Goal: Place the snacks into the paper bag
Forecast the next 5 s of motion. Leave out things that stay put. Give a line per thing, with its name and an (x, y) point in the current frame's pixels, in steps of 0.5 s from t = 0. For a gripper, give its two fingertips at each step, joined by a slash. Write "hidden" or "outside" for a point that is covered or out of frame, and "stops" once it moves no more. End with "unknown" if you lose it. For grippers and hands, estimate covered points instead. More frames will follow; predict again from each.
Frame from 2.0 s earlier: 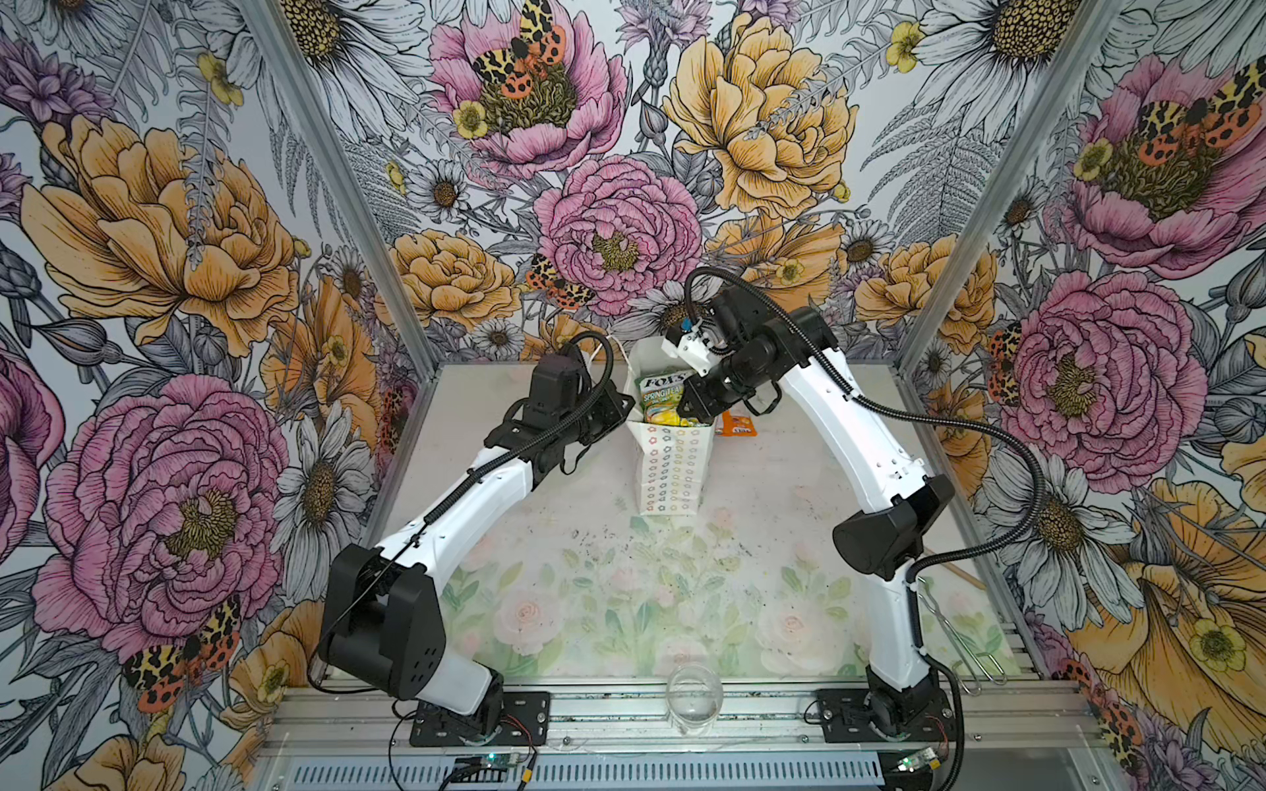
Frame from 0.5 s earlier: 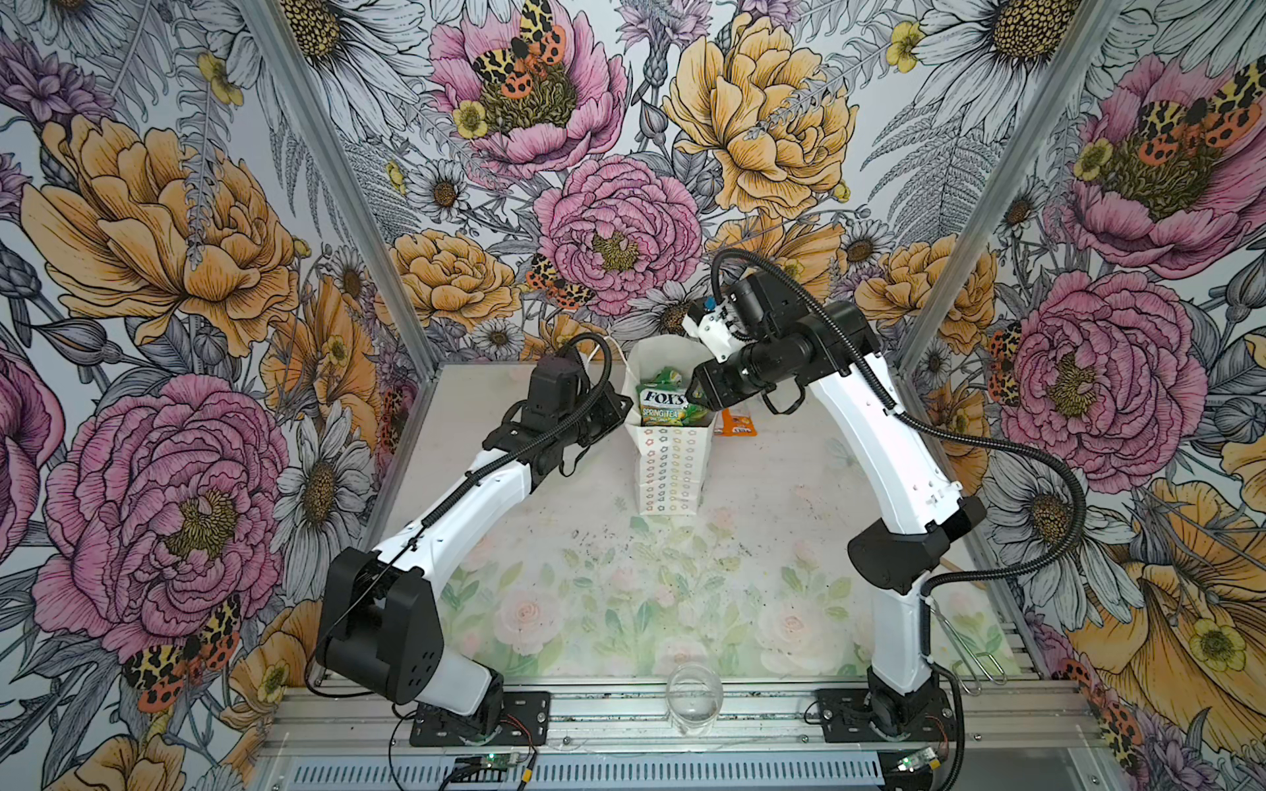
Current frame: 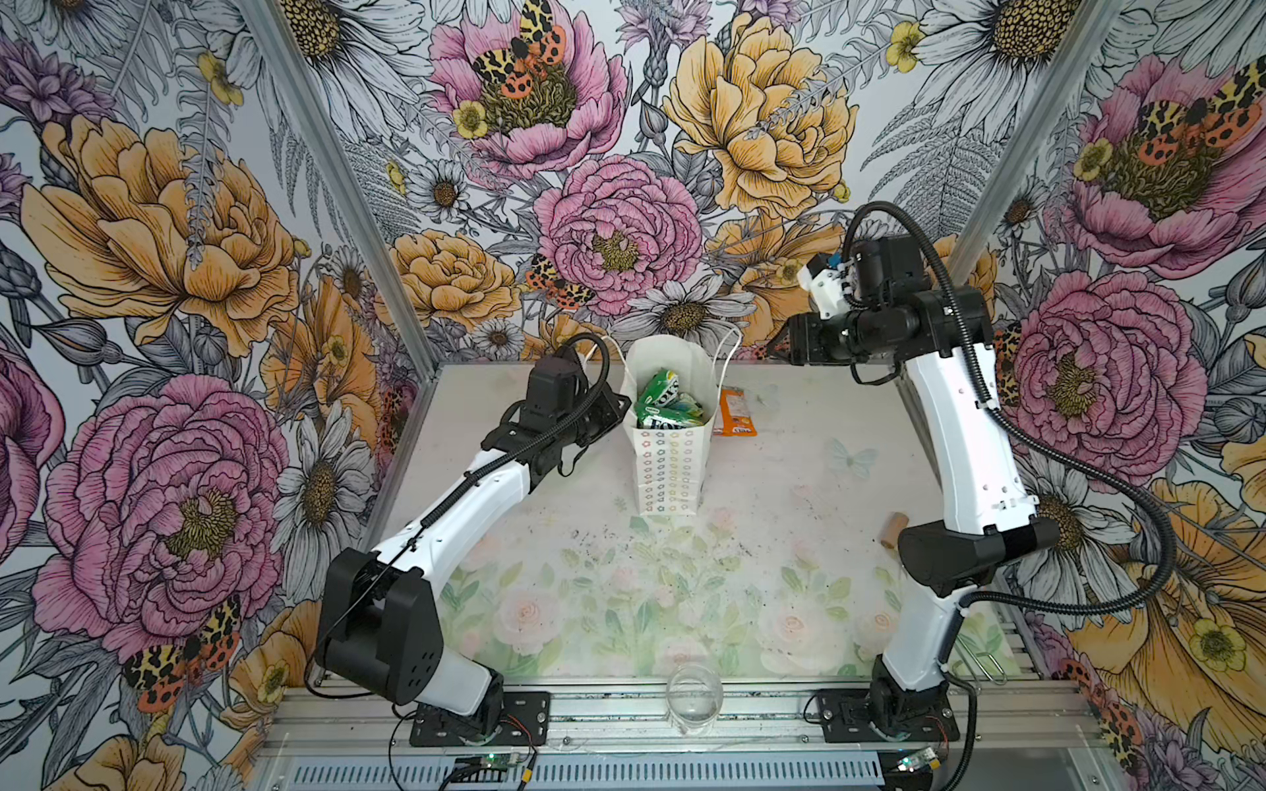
robot's right gripper: (768, 349)/(795, 350) (766, 372)/(797, 379) (755, 385)/(785, 395) (746, 401)/(773, 414) (745, 416)/(771, 430) (740, 418)/(763, 435) (734, 416)/(753, 435) (733, 413)/(751, 432) stops

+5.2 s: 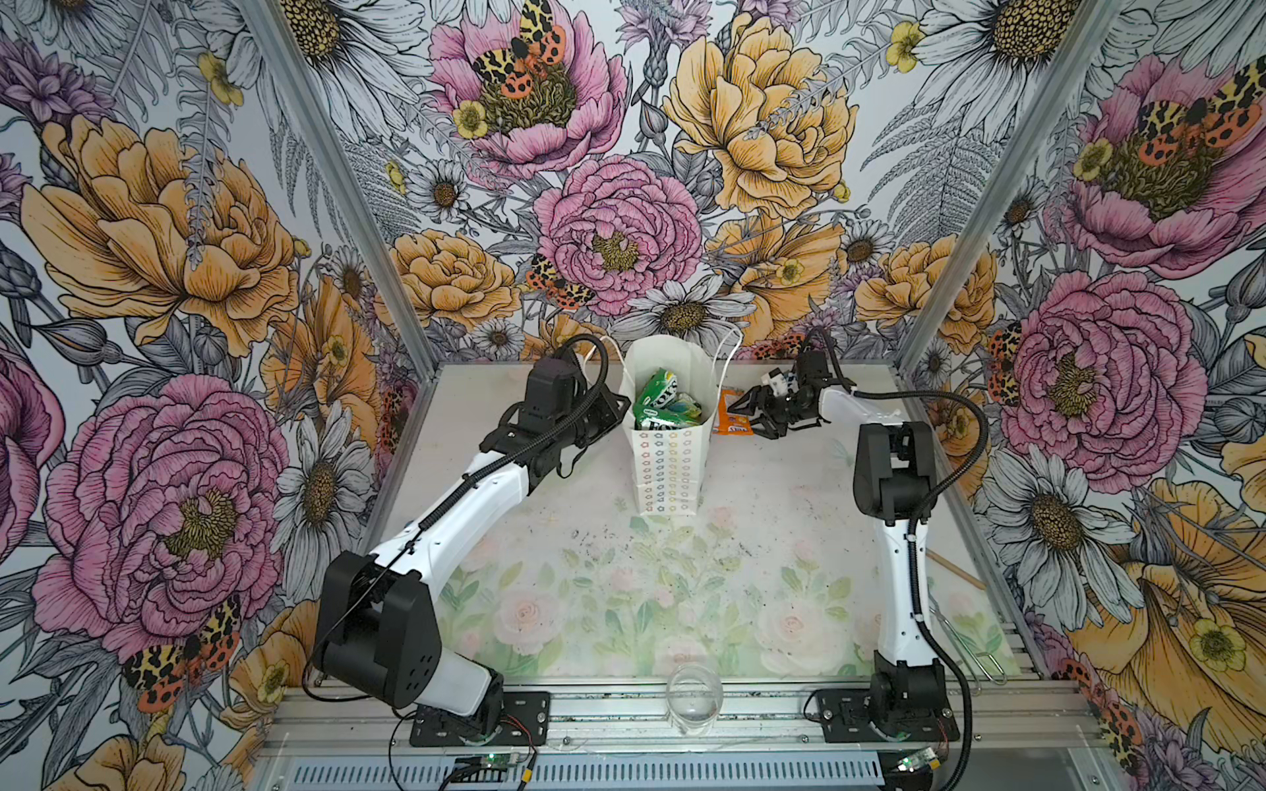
orange snack packet: (734, 411) (733, 411) (731, 412) (728, 414) (733, 415) (748, 400) (759, 355) (779, 280) (770, 255) (716, 298) (706, 345)
robot's right gripper: (728, 411)/(742, 427) (724, 410)/(738, 427) (719, 409)/(731, 425) (720, 421)/(723, 424) (733, 428)/(735, 431) (751, 392)/(753, 394) (765, 353)/(767, 356) (804, 263)/(806, 265) (783, 250)/(786, 251) (714, 295)/(717, 295) (705, 346)/(710, 345)

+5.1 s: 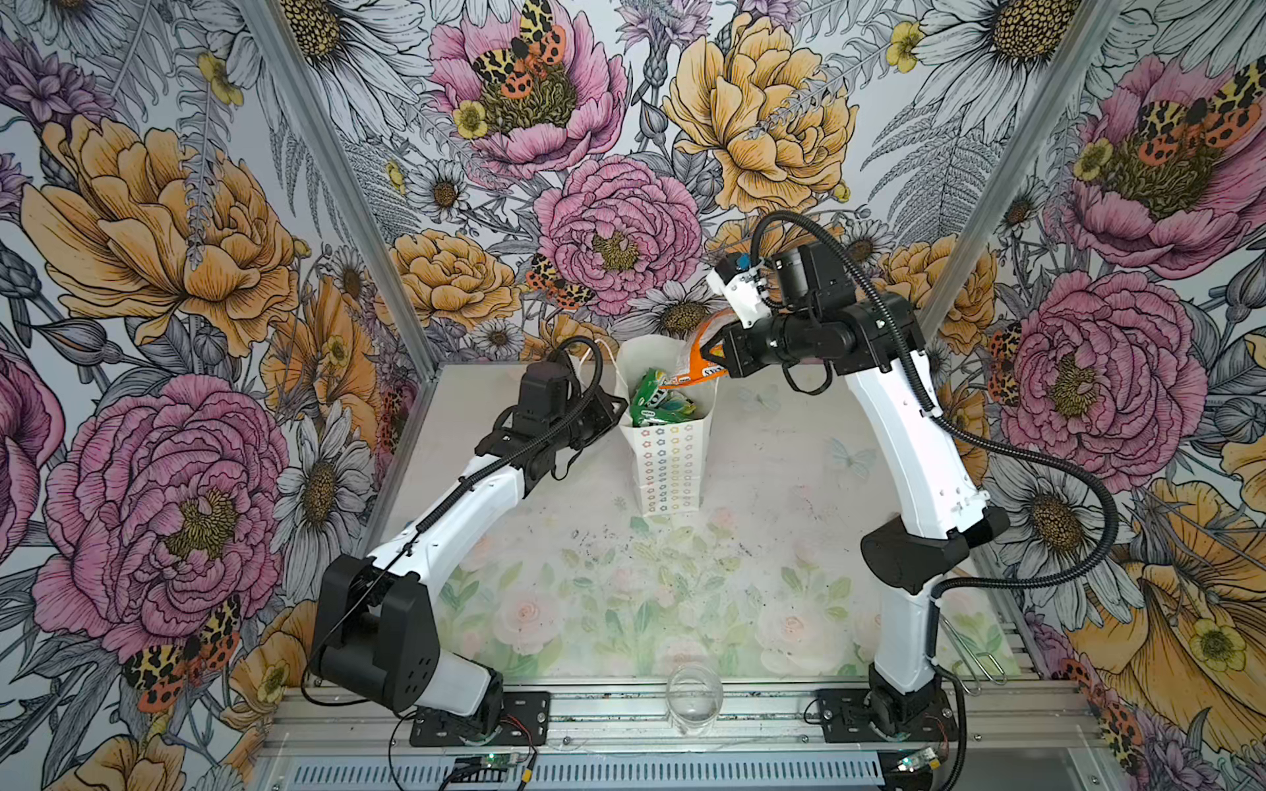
orange snack packet: (704, 354) (700, 366) (696, 379) (690, 388) (684, 390) stops
robot's right gripper: (703, 353)/(708, 351) (694, 370)/(699, 366) (699, 380)/(703, 375) (699, 390)/(703, 385) (695, 394)/(698, 389) (692, 401)/(697, 395) (678, 417)/(690, 404) (679, 410)/(680, 409) (692, 394)/(693, 393) (679, 406)/(680, 406) (675, 402)/(682, 401)

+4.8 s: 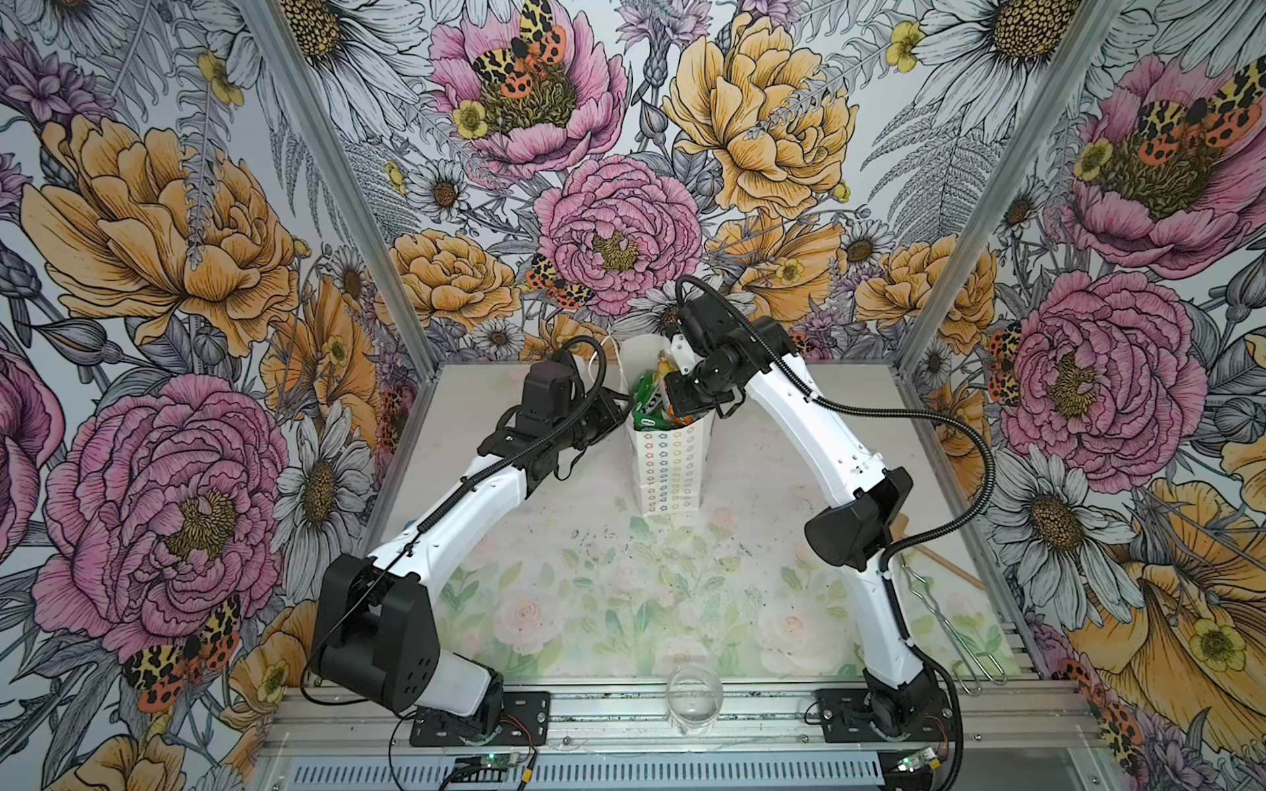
robot's left gripper: (624, 409)/(634, 401) (615, 405)/(632, 392) (575, 392)/(599, 376) (512, 425)/(551, 400) (474, 441)/(524, 424) (454, 456)/(506, 439) (458, 466)/(511, 454) (452, 475)/(505, 463) (452, 474)/(502, 462) (469, 464)/(516, 457) (482, 456)/(529, 453)
robot's right gripper: (678, 405)/(681, 404) (674, 388)/(686, 386) (701, 362)/(717, 358) (796, 393)/(819, 386) (858, 417)/(884, 417) (846, 459)/(869, 461) (838, 462)/(859, 463) (838, 459)/(860, 461) (825, 456)/(874, 461) stops

